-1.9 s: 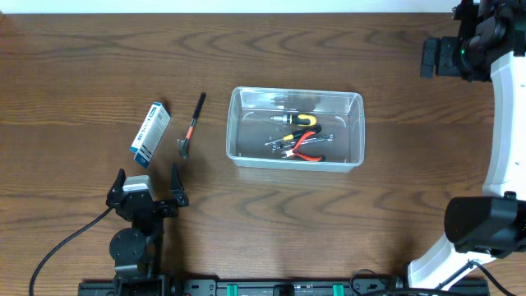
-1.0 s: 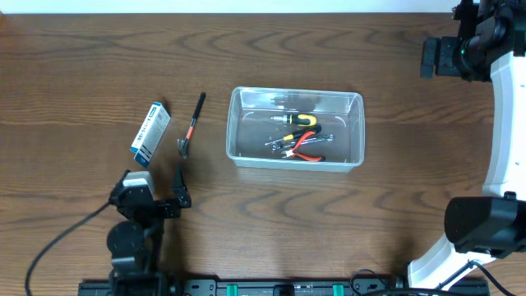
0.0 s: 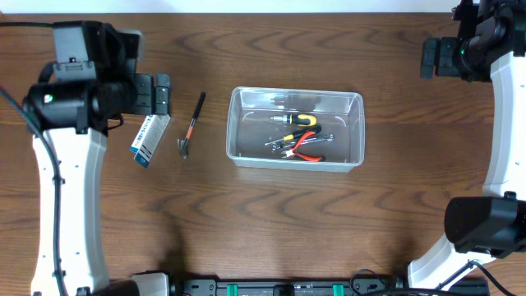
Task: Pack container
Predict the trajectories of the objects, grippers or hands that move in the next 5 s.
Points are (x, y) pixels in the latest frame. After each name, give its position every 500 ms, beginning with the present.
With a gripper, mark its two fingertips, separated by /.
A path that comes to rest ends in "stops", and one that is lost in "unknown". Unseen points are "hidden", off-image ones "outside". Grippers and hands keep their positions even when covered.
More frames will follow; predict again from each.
robot's left gripper: (119, 83)/(167, 89) (149, 106)/(182, 112) (167, 121)/(192, 126) (181, 145)/(204, 150) (181, 139)/(202, 144) (180, 146)/(201, 151) (179, 149)/(199, 154) (178, 150)/(198, 154) (184, 153)/(192, 155) (187, 155)/(189, 155) (186, 148)/(188, 149)

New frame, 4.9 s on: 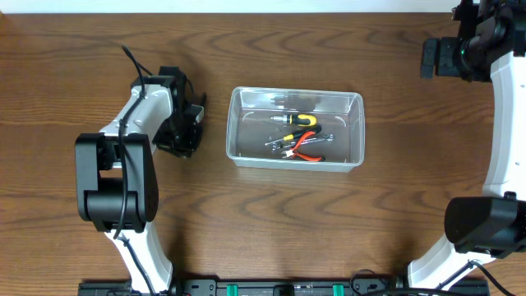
small hammer with black and orange handle: (192, 126) (187, 92) (184, 59) (239, 78) (276, 95) (294, 125) (298, 137) stops
robot's left gripper: (186, 155)/(188, 155) (181, 121)/(184, 122) (179, 95)/(182, 96) (233, 112)/(235, 114) (253, 124)/(254, 127) (266, 147)/(267, 149) (271, 159)/(272, 161) (268, 149)/(279, 167) (257, 128)/(275, 148) (190, 68)/(224, 80) (125, 101)/(165, 103)

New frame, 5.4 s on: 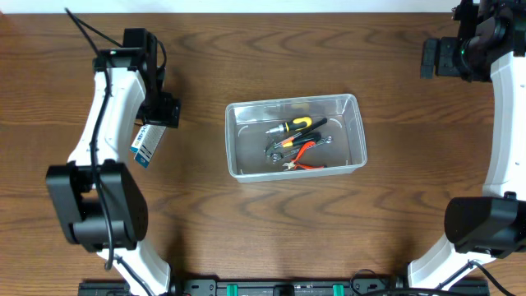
white and blue box: (150, 134) (150, 134) (155, 135) (156, 135) (158, 136) (145, 102) (207, 99) (234, 117) (260, 135) (287, 153) (283, 153)
robot's left gripper: (131, 118)/(169, 123) (145, 130)/(170, 134) (145, 130)/(168, 134) (147, 140)/(169, 143) (158, 143)/(162, 143) (146, 109)/(150, 110) (210, 100)/(215, 102) (271, 128)/(274, 132) (284, 150)/(287, 154) (283, 157)/(286, 161) (280, 156)/(289, 168)

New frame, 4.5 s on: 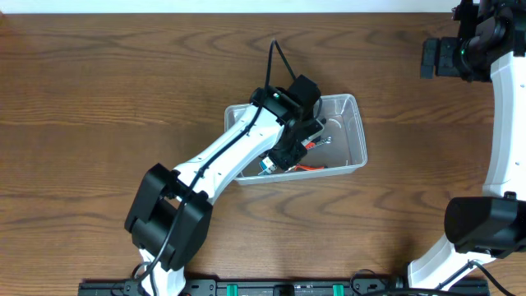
white and blue box: (287, 153) (283, 153) (279, 154) (277, 154) (277, 154) (277, 154) (277, 154) (277, 154) (276, 152) (270, 145) (264, 138)
robot's left gripper: (283, 157)/(286, 161) (280, 156)/(289, 168) (267, 142)/(282, 163) (251, 107)/(274, 130) (239, 103)/(267, 128) (243, 112)/(269, 135) (271, 138)/(272, 139) (289, 159)/(289, 160) (292, 164)/(293, 165) (275, 157)/(276, 158) (275, 148)/(275, 148)

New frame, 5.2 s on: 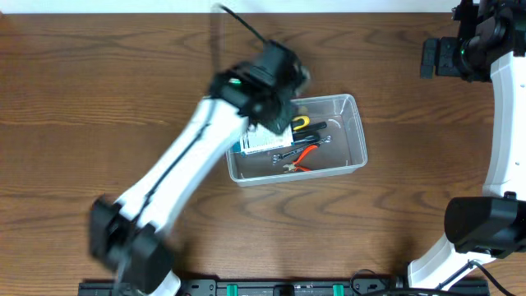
robot's left gripper: (280, 109)/(281, 110) (142, 60)/(175, 57) (120, 61)/(169, 54) stops
robot's right gripper: (424, 65)/(471, 69) (424, 65)/(471, 69) (424, 65)/(471, 69) (425, 57)/(480, 58) (477, 126)/outside (404, 140)/(458, 132) (383, 162)/(426, 157) (374, 169)/(415, 164) (365, 174)/(408, 161) stops

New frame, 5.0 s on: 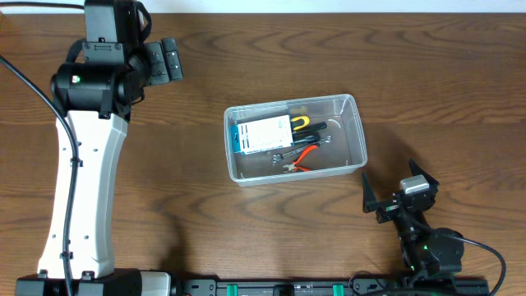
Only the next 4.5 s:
robot's left gripper: (119, 61)/(169, 54) (117, 60)/(167, 53) (20, 104)/(94, 89) (47, 190)/(113, 176) (103, 167)/(153, 157) (122, 175)/(167, 166) (132, 179)/(175, 171) (139, 179)/(180, 173) stops

